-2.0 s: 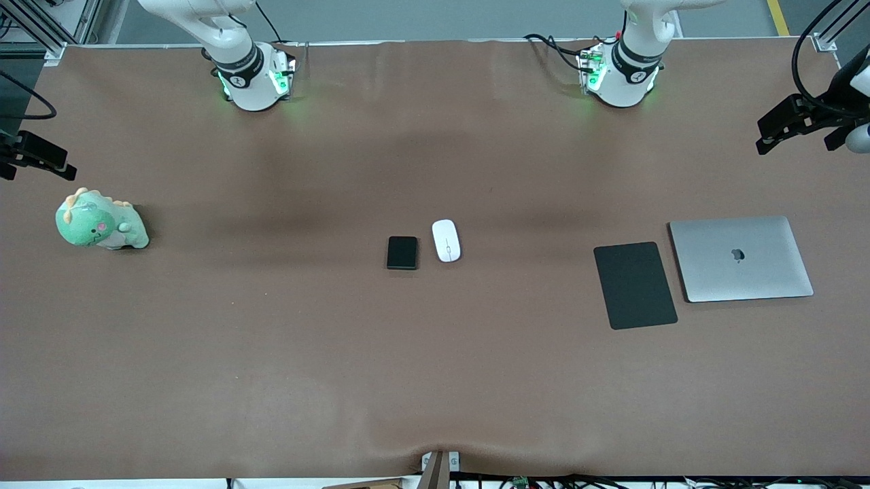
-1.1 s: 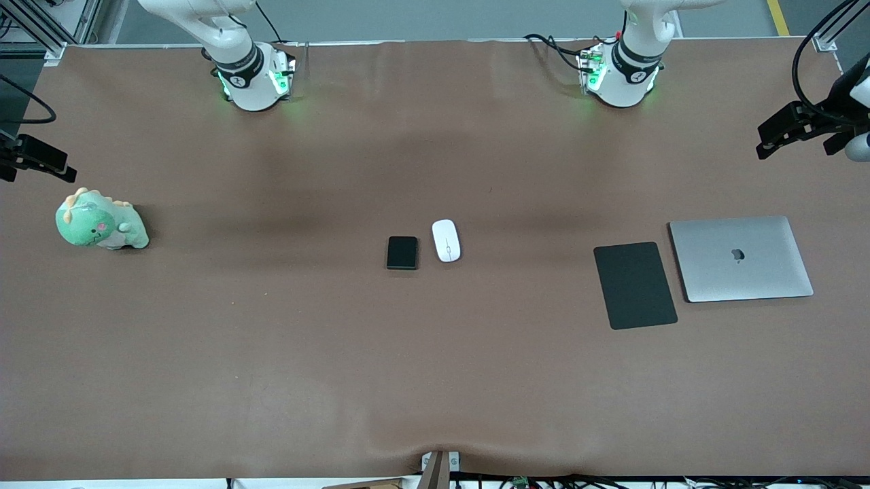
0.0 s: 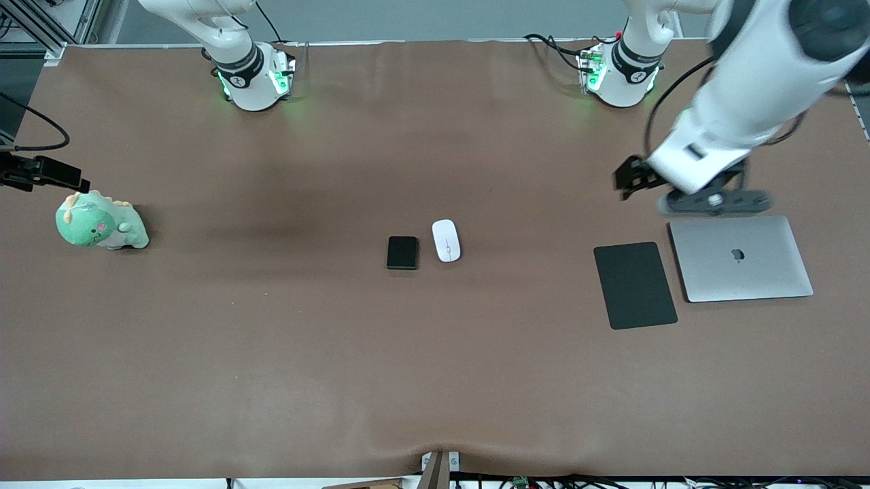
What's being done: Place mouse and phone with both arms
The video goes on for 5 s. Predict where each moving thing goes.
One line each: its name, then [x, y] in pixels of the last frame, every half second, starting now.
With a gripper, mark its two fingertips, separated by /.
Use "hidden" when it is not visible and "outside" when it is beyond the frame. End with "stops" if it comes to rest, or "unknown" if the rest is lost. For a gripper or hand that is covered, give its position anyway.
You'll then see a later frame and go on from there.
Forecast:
white computer mouse: [446, 240] [446, 240] [446, 240] hidden hidden hidden hidden hidden hidden [667, 294] [662, 290]
robot's left gripper: [628, 194]/[682, 194] [517, 241]/[563, 241] [462, 245]/[501, 237] [440, 249]/[474, 238] [433, 246]/[466, 235] [431, 244]/[464, 234] [434, 246]/[459, 239] [468, 278]/[491, 270] [588, 309]/[614, 300] [669, 305]/[694, 296] [655, 301]/[678, 295]
robot's right gripper: [35, 186]/[87, 188] [52, 202]/[102, 204] [87, 227]/[132, 227] [139, 241]/[181, 237] [186, 246]/[229, 244] [236, 249]/[279, 247] [274, 248]/[316, 247] [316, 252]/[356, 253] [358, 253]/[396, 254] [381, 255]/[416, 255] [386, 253]/[420, 254]

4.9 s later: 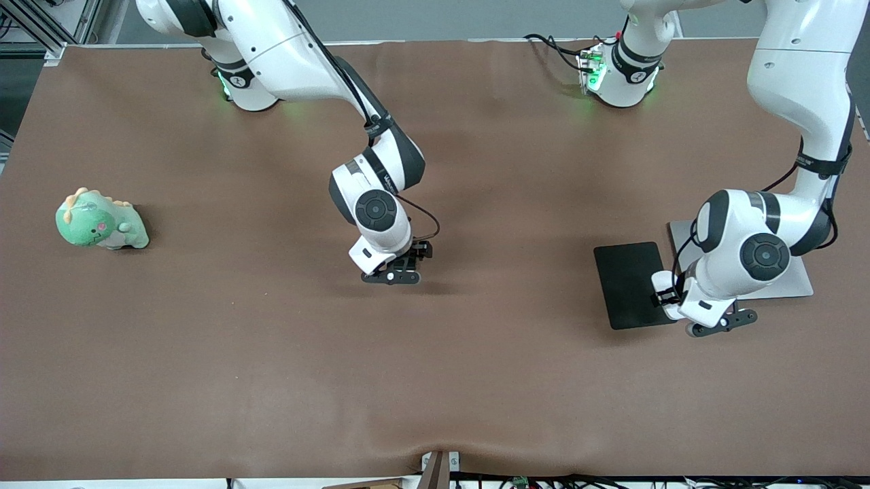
white computer mouse: [666, 291] [651, 289] [641, 289] stops
small black phone: [402, 253] [402, 253] [402, 253] [392, 259] [362, 270] [312, 266] [276, 259] [244, 253] [213, 247] [190, 243] [192, 241]
robot's left gripper: [660, 302]/[683, 295] [639, 299]/[661, 294] [632, 297]/[654, 293] [631, 305]/[665, 299] [683, 306]/[727, 295] [713, 276]/[763, 263] [721, 233]/[775, 218] [710, 222]/[765, 209] [715, 214]/[773, 206] [717, 190]/[775, 186] [719, 190]/[778, 186]
robot's right gripper: [385, 255]/[420, 255] [386, 251]/[420, 253] [390, 251]/[419, 253] [380, 257]/[409, 260] [347, 265]/[376, 270] [301, 263]/[330, 267] [263, 256]/[291, 258] [230, 253]/[259, 254] [192, 247]/[220, 247] [177, 242]/[205, 241] [179, 238]/[210, 237]

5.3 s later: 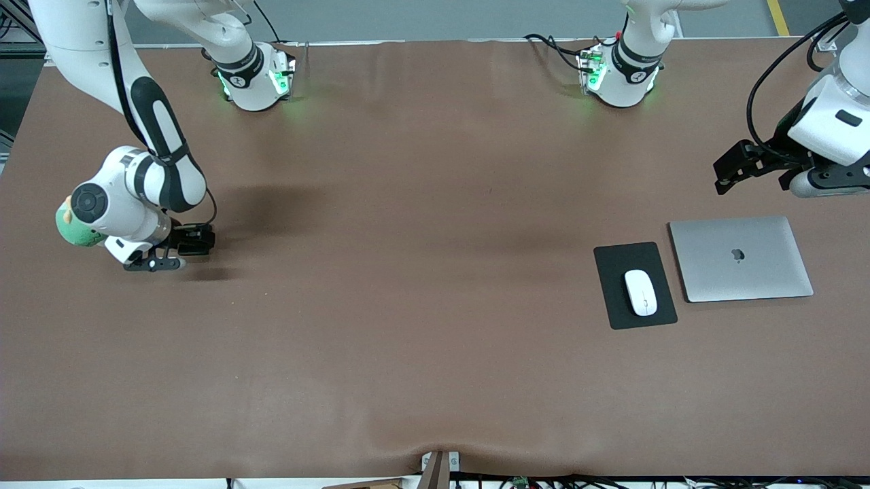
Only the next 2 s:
robot's right gripper: [176, 245]/[210, 243] [151, 280]/[189, 275] [136, 306]/[178, 298] [87, 298]/[132, 290] [49, 267]/[98, 257]

